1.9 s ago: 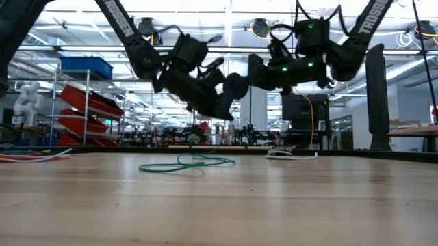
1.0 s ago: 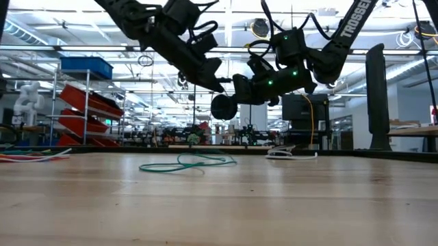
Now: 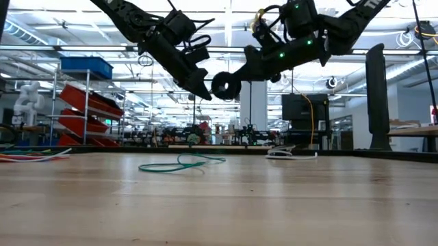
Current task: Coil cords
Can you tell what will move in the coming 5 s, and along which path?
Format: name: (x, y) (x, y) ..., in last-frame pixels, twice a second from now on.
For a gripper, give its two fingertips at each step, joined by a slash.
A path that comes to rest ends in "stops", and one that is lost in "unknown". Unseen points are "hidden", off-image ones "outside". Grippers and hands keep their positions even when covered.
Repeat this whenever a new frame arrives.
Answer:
black spool: (226, 86) (229, 77) (231, 73) (232, 70) (233, 68) (232, 76) (229, 97) (231, 115) (233, 125) (232, 125) (231, 123)
green cord: (189, 154) (188, 153) (188, 152) (188, 151) (188, 151) (190, 152) (191, 154) (195, 156) (199, 157) stops
robot's left gripper: (210, 99)/(211, 99) (213, 102)/(214, 102) (206, 107)/(208, 107) (198, 108)/(201, 107) (201, 112)/(201, 112) (233, 114)/(233, 114) (237, 113)/(237, 113) (233, 104)/(233, 104) (220, 101)/(220, 101) (207, 125)/(207, 125) (204, 134)/(205, 134)
robot's right gripper: (233, 81)/(233, 81) (236, 72)/(236, 72) (239, 65)/(239, 65) (240, 64)/(240, 64) (239, 59)/(239, 59) (240, 71)/(240, 71) (235, 93)/(235, 93) (236, 105)/(236, 105) (237, 115)/(237, 115) stops

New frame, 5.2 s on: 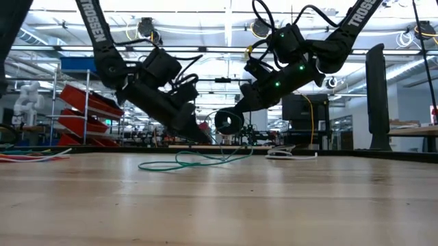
black spool: (229, 121) (229, 120) (228, 119) (228, 118) (228, 118) (227, 118) (226, 118) (220, 106) (216, 87) (217, 74) (222, 71)
robot's left gripper: (207, 142)/(208, 142) (216, 144)/(218, 143) (221, 149)/(224, 149) (218, 145)/(221, 145) (220, 137)/(220, 138) (208, 126)/(208, 126) (215, 113)/(215, 113) (198, 127)/(198, 127) (212, 120)/(212, 120) (224, 104)/(224, 104) (233, 106)/(233, 106)
robot's right gripper: (234, 111)/(234, 111) (234, 111)/(234, 111) (234, 110)/(234, 110) (232, 109)/(232, 109) (232, 109)/(232, 109) (233, 109)/(233, 109) (231, 109)/(231, 109) (228, 104)/(228, 104) (221, 76)/(221, 76) (225, 62)/(225, 62) (228, 69)/(228, 69)

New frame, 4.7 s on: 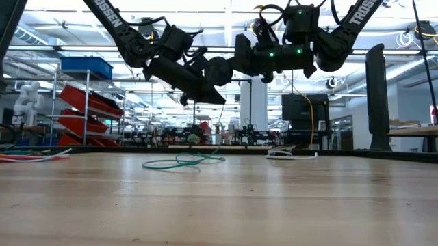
black spool: (218, 71) (223, 72) (224, 75) (226, 78) (227, 81) (227, 82) (227, 82) (227, 86) (226, 90) (225, 97) (224, 106)
robot's left gripper: (226, 101)/(226, 101) (237, 104)/(237, 104) (230, 112)/(234, 107) (224, 126)/(228, 122) (208, 132)/(213, 129) (211, 137)/(216, 135) (211, 140)/(214, 139) (230, 141)/(230, 141) (243, 137)/(243, 137) (242, 140)/(242, 140) (243, 125)/(243, 125)
robot's right gripper: (226, 66)/(226, 66) (229, 68)/(229, 68) (230, 69)/(230, 69) (230, 68)/(230, 68) (232, 72)/(232, 72) (232, 72)/(232, 72) (232, 73)/(232, 73) (232, 74)/(232, 74) (234, 76)/(234, 76) (228, 89)/(228, 89) (228, 98)/(228, 98)

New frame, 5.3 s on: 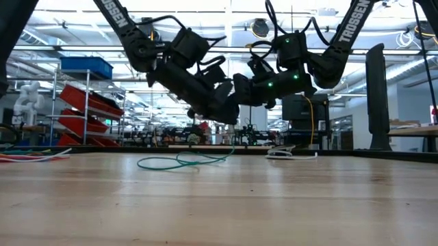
black spool: (224, 109) (227, 119) (228, 123) (231, 103) (234, 89) (236, 90) (236, 91) (236, 89) (235, 85) (235, 81) (236, 90)
green cord: (195, 153) (192, 153) (190, 153) (191, 149) (191, 146) (191, 145) (191, 146) (194, 145) (198, 143) (203, 141) (206, 137)
robot's left gripper: (237, 122)/(237, 122) (223, 107)/(223, 107) (215, 111)/(215, 111) (216, 111)/(217, 111) (215, 108)/(216, 108) (200, 115)/(201, 116) (195, 126)/(197, 126) (193, 133)/(194, 133) (210, 130)/(210, 130) (229, 141)/(229, 141) (227, 125)/(227, 125)
robot's right gripper: (228, 100)/(228, 100) (230, 108)/(230, 108) (228, 115)/(228, 115) (235, 93)/(235, 93) (236, 77)/(236, 77) (239, 81)/(239, 81) (240, 82)/(240, 82) (240, 82)/(240, 82) (239, 78)/(239, 78) (239, 73)/(239, 73) (239, 81)/(239, 81)

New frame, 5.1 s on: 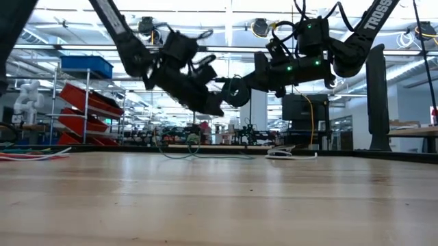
black spool: (236, 92) (236, 94) (233, 78) (240, 66) (240, 70) (236, 88) (233, 98) (232, 98) (232, 87) (233, 71) (237, 64)
green cord: (206, 136) (220, 126) (214, 133) (218, 131) (225, 132) (227, 135) (225, 131) (220, 133) (218, 132) (222, 126) (228, 122)
robot's left gripper: (224, 117)/(224, 117) (203, 86)/(203, 86) (206, 121)/(206, 121) (233, 113)/(233, 113) (246, 100)/(246, 100) (251, 94)/(251, 94) (234, 74)/(234, 74) (219, 94)/(219, 94) (221, 98)/(222, 98) (217, 105)/(219, 105) (214, 102)/(216, 102)
robot's right gripper: (239, 83)/(239, 83) (239, 86)/(239, 86) (238, 72)/(238, 72) (246, 55)/(246, 55) (247, 59)/(247, 59) (242, 80)/(242, 80) (237, 92)/(237, 92) (233, 92)/(233, 92) (236, 79)/(236, 79) (235, 66)/(235, 66) (242, 55)/(242, 55)

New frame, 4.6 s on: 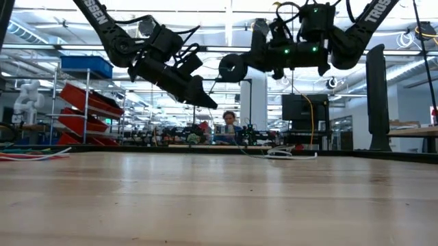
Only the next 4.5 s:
black spool: (233, 68) (237, 63) (237, 60) (237, 60) (238, 66) (239, 69) (239, 72) (240, 71) stops
green cord: (223, 124) (229, 121) (230, 121) (232, 121) (240, 122) (234, 123) stops
robot's left gripper: (216, 106)/(217, 106) (214, 107)/(216, 107) (216, 114)/(216, 114) (227, 117)/(227, 117) (241, 113)/(241, 113) (238, 123)/(240, 123) (213, 129)/(214, 129) (206, 134)/(207, 133) (213, 124)/(216, 123) (225, 132)/(228, 130)
robot's right gripper: (237, 62)/(237, 62) (242, 55)/(242, 55) (243, 53)/(243, 53) (242, 53)/(242, 53) (243, 58)/(243, 58) (243, 59)/(243, 59) (242, 63)/(242, 63) (244, 64)/(244, 64) (244, 61)/(244, 61) (244, 60)/(244, 60)

